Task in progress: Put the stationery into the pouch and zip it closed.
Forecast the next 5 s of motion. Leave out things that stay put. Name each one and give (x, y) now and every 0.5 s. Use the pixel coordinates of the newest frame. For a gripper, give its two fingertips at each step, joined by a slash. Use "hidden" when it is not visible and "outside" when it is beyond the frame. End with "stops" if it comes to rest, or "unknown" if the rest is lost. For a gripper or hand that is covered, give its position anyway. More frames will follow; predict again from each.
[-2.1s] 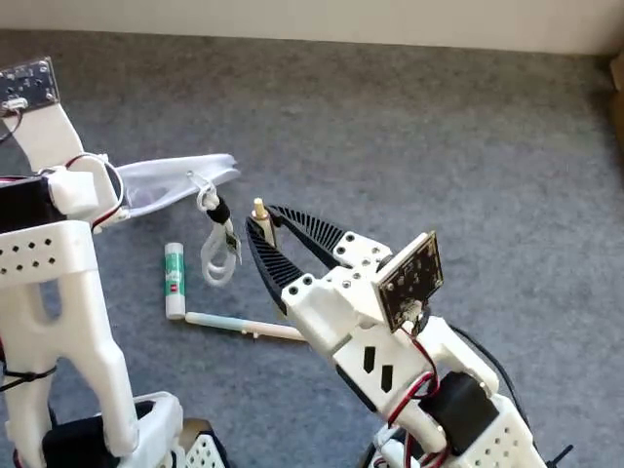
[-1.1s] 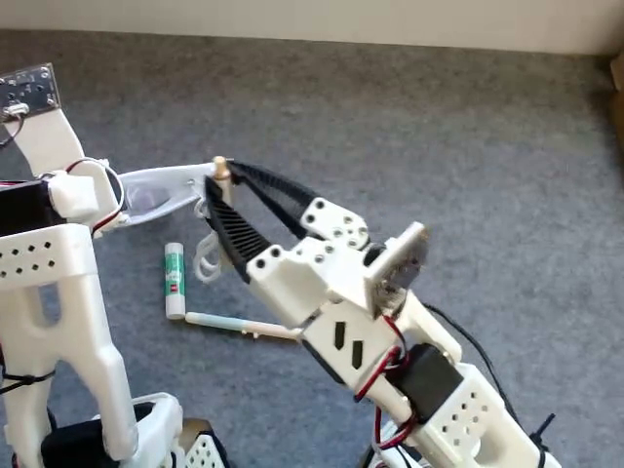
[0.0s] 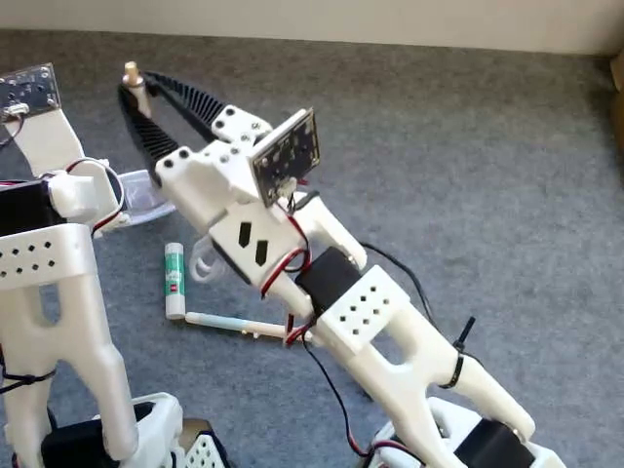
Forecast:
beige pen: (145, 127) (159, 158) (163, 204) (157, 207) (148, 206) (151, 203) (147, 201) (139, 203) stops
right gripper: (120, 85)/(143, 73) (139, 127)/(160, 115) (155, 200)/(170, 184) (159, 220)/(174, 198) (161, 240)/(186, 193) (157, 247)/(181, 199) (209, 292)/(229, 241) (262, 302)/(292, 265) (293, 323)/(323, 293) (306, 336)/(331, 312) (305, 331)/(324, 313)

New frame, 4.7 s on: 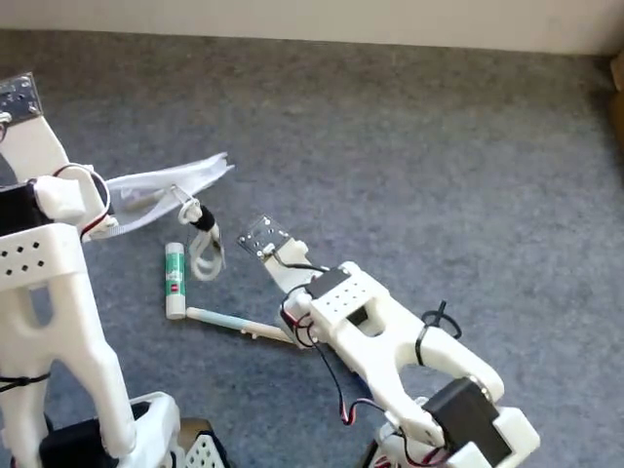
translucent zipper pouch: (160, 194) (159, 194) (161, 195) (170, 196) (178, 197) (178, 198) (178, 198) (179, 199) stops
beige pen: (138, 203) (138, 203) (138, 203) (144, 203) (149, 203) (149, 203) (149, 204) (150, 204) (151, 207) hidden hidden
blue pen: (332, 352) (322, 339) (313, 325) (311, 316) (305, 299) (291, 261) (277, 222) (238, 213) (184, 205) (165, 198) (172, 210)
left gripper: (97, 214)/(102, 210) (96, 215)/(102, 211) (99, 215)/(105, 211) (114, 215)/(120, 212) (125, 217)/(131, 213) (126, 218)/(132, 214) (127, 219)/(133, 215) (127, 220)/(133, 216) (130, 224)/(136, 220) stops
right gripper: (310, 339)/(332, 318) (302, 326)/(318, 311) (288, 307)/(302, 295) (277, 292)/(293, 280) (272, 273)/(289, 261) (264, 235)/(284, 225) (256, 197)/(279, 188) (217, 190)/(243, 176) (160, 187)/(184, 170) (141, 187)/(160, 172) (156, 200)/(176, 180)

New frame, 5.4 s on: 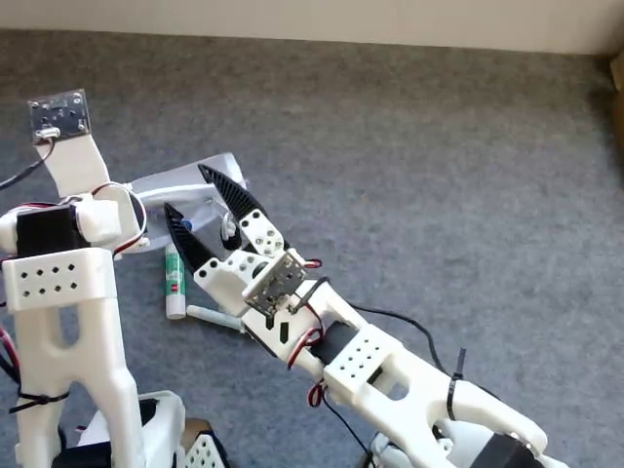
translucent zipper pouch: (181, 203) (178, 207) (143, 209) (115, 211) (115, 211) (115, 211) (116, 210) (119, 209) (122, 208) (136, 206) (190, 205)
beige pen: (152, 209) (150, 214) (117, 216) (90, 216) (90, 216) (90, 216) (90, 216) (93, 216) (95, 215) (108, 213) (160, 206)
blue pen: (168, 218) (158, 226) (121, 228) (92, 229) (91, 229) (91, 229) (91, 229) (95, 228) (99, 226) (112, 224) (164, 217)
pastel blue and pink pen: (253, 328) (253, 328) (253, 328) (253, 328) (253, 328) hidden hidden hidden hidden hidden (268, 297)
left gripper: (131, 224)/(137, 220) (127, 229)/(133, 225) (92, 237)/(98, 233) (64, 244)/(70, 239) (64, 244)/(70, 239) (64, 244)/(70, 239) (65, 243)/(71, 238) (69, 241)/(74, 237) (72, 239)/(78, 235) (84, 236)/(90, 231) (131, 226)/(136, 222)
right gripper: (166, 204)/(199, 165) (198, 239)/(226, 201) (215, 269)/(245, 234) (226, 302)/(256, 269) (217, 338)/(245, 303) (233, 342)/(254, 310) (247, 339)/(259, 316) (249, 337)/(259, 317) (250, 335)/(259, 319) (251, 328)/(260, 314) (246, 300)/(262, 288)

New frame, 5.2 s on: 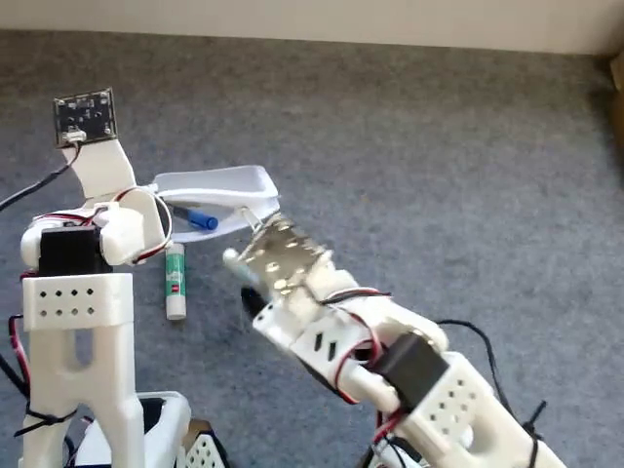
translucent zipper pouch: (212, 204) (212, 204) (212, 204) (212, 204) (212, 204) (208, 203) (193, 203) (137, 207) (82, 210) (49, 213) (49, 213)
blue pen: (185, 214) (185, 214) (185, 214) (185, 214) (187, 214) (185, 212) (173, 209) (125, 212) (77, 214) (48, 215) (48, 214)
pastel blue and pink pen: (268, 297) (252, 269) (236, 240) (220, 212) (207, 212) (192, 210) (168, 211) (114, 220) (61, 229) (29, 234) (29, 234)
green and white glue stick: (175, 281) (175, 281) (175, 281) (175, 281) (175, 281) (175, 281) (175, 281) hidden hidden (175, 281) (187, 278)
left gripper: (149, 222)/(155, 218) (149, 222)/(155, 218) (149, 222)/(155, 218) (149, 222)/(155, 218) (149, 222)/(155, 218) (146, 222)/(152, 218) (133, 225)/(138, 221) (84, 236)/(90, 232) (36, 248)/(41, 244) (7, 255)/(12, 251) (7, 255)/(12, 251)
right gripper: (245, 289)/(262, 277) (234, 261)/(255, 249) (224, 233)/(247, 221) (214, 205)/(240, 193) (203, 207)/(223, 195) (202, 220)/(230, 196) (203, 241)/(245, 202) (187, 266)/(229, 230) (172, 290)/(212, 258) (162, 299)/(202, 272) (176, 292)/(214, 270)

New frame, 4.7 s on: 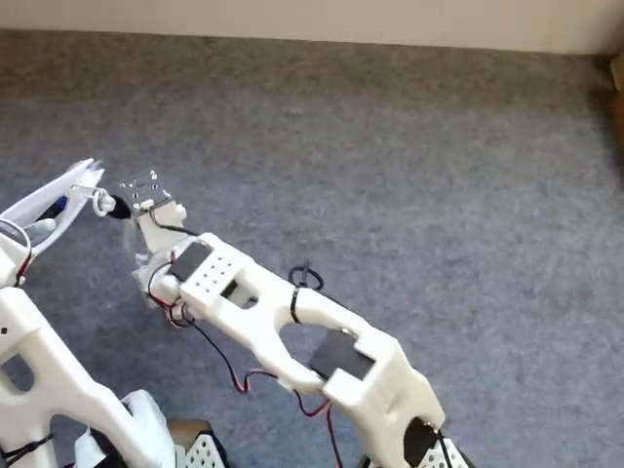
translucent zipper pouch: (49, 213) (49, 213) (49, 213) (50, 212) (76, 206) (139, 197) (200, 194) (247, 191) (242, 187) (236, 184) (235, 182)
blue pen: (48, 214) (48, 214) (48, 214) (49, 214) (74, 207) (109, 198) hidden hidden hidden hidden hidden
pastel blue and pink pen: (29, 234) (29, 234) (29, 234) (30, 234) (55, 224) (115, 209) (174, 203) (220, 198) hidden hidden hidden
green and white glue stick: (175, 281) (195, 276) (224, 296) (231, 300) (258, 280) (298, 227) (328, 188) (342, 155) (291, 142) (240, 129) (213, 141)
left gripper: (7, 255)/(12, 251) (7, 255)/(12, 251) (7, 255)/(12, 251) (7, 255)/(12, 250) (30, 244)/(35, 239) (85, 220)/(91, 216) (139, 198)/(145, 194) (181, 179)/(187, 175) (176, 174)/(182, 170) (172, 169)/(177, 165) (172, 167)/(178, 163)
right gripper: (162, 292)/(202, 268) (186, 292)/(221, 271) (215, 306)/(235, 292) (222, 309)/(241, 295) (248, 284)/(267, 271) (284, 224)/(307, 215) (312, 186)/(343, 180) (325, 153)/(361, 149) (275, 139)/(308, 131) (226, 125)/(255, 114) (205, 126)/(240, 110)

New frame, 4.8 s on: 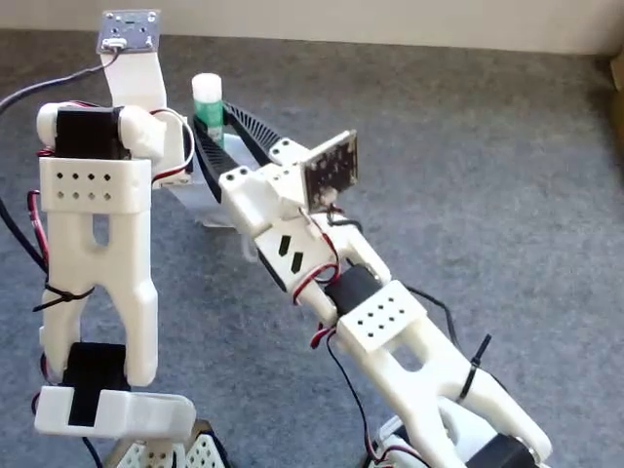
translucent zipper pouch: (232, 181) (240, 183) (238, 182) (235, 180) (235, 178) (236, 178) (245, 184) (267, 196) (289, 209) (327, 240) (351, 259)
blue pen: hidden hidden hidden (255, 183) (255, 180) (256, 180) (262, 186) (275, 201) (288, 216) (317, 248) (339, 270)
green and white glue stick: (210, 121) (219, 171) (222, 178) (224, 174) (223, 170) (223, 170) (233, 175) (260, 186) (287, 197) hidden hidden
left gripper: (169, 166)/(175, 162) (178, 169)/(183, 165) (174, 167)/(179, 163) (168, 165)/(173, 161) (167, 165)/(173, 161) (167, 165)/(173, 161) (180, 166)/(186, 163) (212, 171)/(218, 168) (243, 175)/(250, 173) (302, 201)/(309, 199) (339, 220)/(347, 218)
right gripper: (196, 116)/(223, 103) (220, 142)/(266, 119) (235, 180)/(285, 152) (244, 212)/(293, 182) (235, 206)/(280, 180) (232, 205)/(261, 188) (243, 219)/(260, 208) (272, 255)/(287, 244) (300, 291)/(315, 280) (322, 313)/(337, 300) (328, 324)/(343, 310)

